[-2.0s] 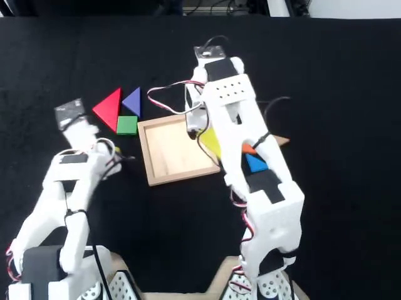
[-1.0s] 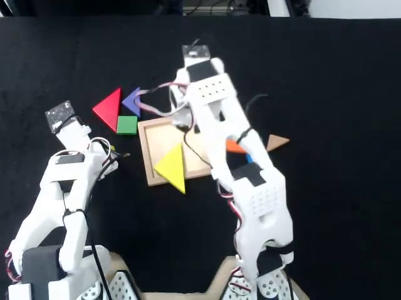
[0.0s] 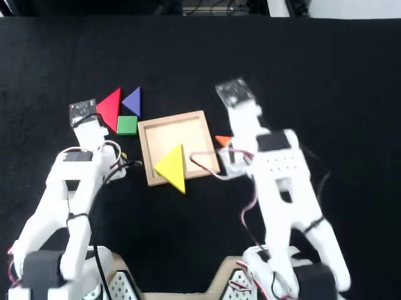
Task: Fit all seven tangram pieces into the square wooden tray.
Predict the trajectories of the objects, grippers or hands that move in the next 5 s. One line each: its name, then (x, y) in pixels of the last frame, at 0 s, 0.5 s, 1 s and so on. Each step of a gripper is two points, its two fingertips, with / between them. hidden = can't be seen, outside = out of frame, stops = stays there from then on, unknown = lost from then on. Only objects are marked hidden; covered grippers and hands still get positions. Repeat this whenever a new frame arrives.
yellow triangle: (174, 168) (174, 168) (174, 168) (174, 168) (174, 168) (174, 168) (174, 168) (176, 163) (177, 160) (175, 157) (175, 156)
square wooden tray: (179, 148) (179, 148) (179, 148) (179, 148) (179, 148) (179, 148) (179, 148) (184, 142) stops
left gripper: (109, 169)/(117, 166) (105, 166)/(113, 164) (117, 179)/(124, 178) (131, 191)/(139, 193) (131, 189)/(139, 191) (139, 187)/(147, 189) (148, 187)/(155, 189) (150, 179)/(157, 182) (154, 170)/(160, 173) (150, 163)/(157, 166) (152, 158)/(159, 161)
right gripper: (237, 173)/(247, 169) (257, 178)/(266, 177) stops

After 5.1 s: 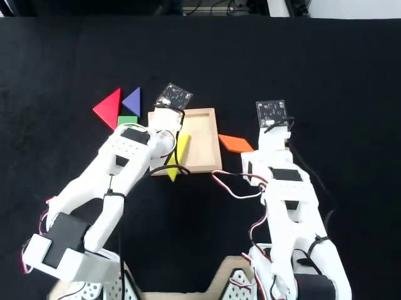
yellow triangle: (175, 156) (175, 155) (182, 150) (188, 147) (188, 147) (187, 149) (186, 152) (184, 155) (180, 161) stops
left gripper: (153, 157)/(160, 160) (154, 159)/(161, 162) (159, 154)/(166, 156) (167, 146)/(174, 149) (173, 139)/(180, 141) (183, 136)/(190, 138) (196, 140)/(203, 142) (197, 147)/(204, 149) (172, 137)/(179, 139) (172, 139)/(179, 140) (176, 140)/(182, 141)
right gripper: (258, 179)/(267, 178) (258, 179)/(267, 178) (258, 179)/(267, 178) (258, 179)/(267, 178) (264, 179)/(273, 178) (272, 177)/(282, 178) (275, 177)/(284, 178) stops

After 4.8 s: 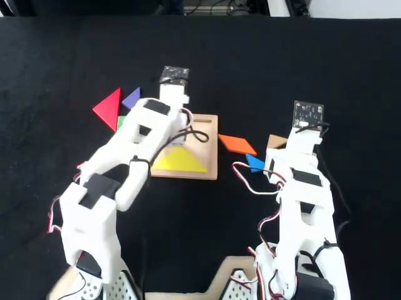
yellow triangle: (180, 161) (181, 162) (180, 166) (177, 173) (174, 178) stops
square wooden tray: (183, 146) (183, 146) (182, 150) (179, 157) (177, 162) stops
red triangle: (110, 110) (110, 110) (110, 110) (110, 110) (110, 110) (110, 110) (110, 110) (110, 110) (108, 112) (96, 135) (90, 144)
purple triangle: (133, 102) (133, 102) (133, 102) (133, 102) hidden (133, 102) (133, 102) (133, 103) (135, 104) (146, 112) (146, 112)
green square: (127, 125) (127, 125) (127, 125) (127, 125) hidden (127, 125) (127, 125) (127, 125) (127, 125) (127, 126) (125, 134)
left gripper: (172, 140)/(179, 141) (180, 141)/(187, 142) (184, 145)/(191, 146) (184, 151)/(191, 152) (176, 139)/(183, 140) (125, 109)/(133, 108) (113, 86)/(120, 83) (126, 86)/(133, 84) (123, 93)/(130, 93) (120, 114)/(128, 116) (114, 122)/(122, 123)

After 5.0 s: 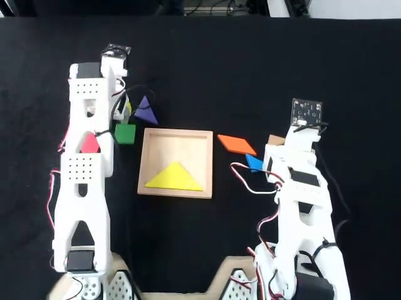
red triangle: (90, 144) (81, 156) stops
purple triangle: (146, 112) (146, 112) (146, 112) (146, 116) (125, 128) (104, 136) stops
green square: (125, 134) (123, 163) stops
left gripper: (114, 122)/(122, 123) (117, 131)/(124, 132) (139, 106)/(146, 108) (144, 104)/(151, 107) (123, 126)/(130, 129) (92, 142)/(100, 144) (55, 156)/(62, 160) (61, 174)/(67, 179) (69, 182)/(85, 189) (64, 168)/(85, 192) (65, 164)/(85, 188)

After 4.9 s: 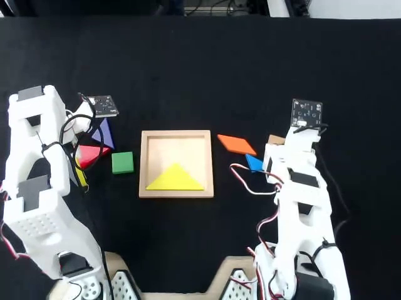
red triangle: (83, 157) (82, 157) (82, 156) (81, 154) (81, 153) (81, 151) (81, 149) (78, 145) (76, 142) (112, 142) (144, 150)
purple triangle: (103, 135) (103, 135) (103, 134) (104, 134) (105, 133) (105, 131) (106, 130) (106, 125) (106, 121) hidden (106, 121)
left gripper: (65, 165)/(85, 190) (66, 159)/(86, 178) (68, 153)/(86, 166) (70, 148)/(82, 155) (70, 146)/(84, 154) (72, 147)/(88, 159) (73, 147)/(91, 161) (75, 146)/(88, 155) (76, 144)/(85, 150) (111, 141)/(120, 143) (142, 146)/(151, 146)

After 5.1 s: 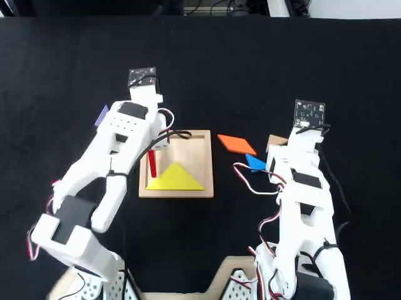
red triangle: (149, 152) (148, 152) (148, 154) (148, 155) (150, 155) (155, 155) (159, 156) (157, 158) (155, 162) (154, 163) (154, 166)
left gripper: (147, 147)/(155, 147) (145, 148)/(154, 148) (145, 147)/(155, 147) (145, 147)/(156, 147) (151, 147)/(162, 147) (162, 147)/(172, 148) (173, 147)/(182, 149) (174, 152)/(183, 154) (173, 158)/(182, 160) (177, 165)/(186, 168) (178, 171)/(187, 175)

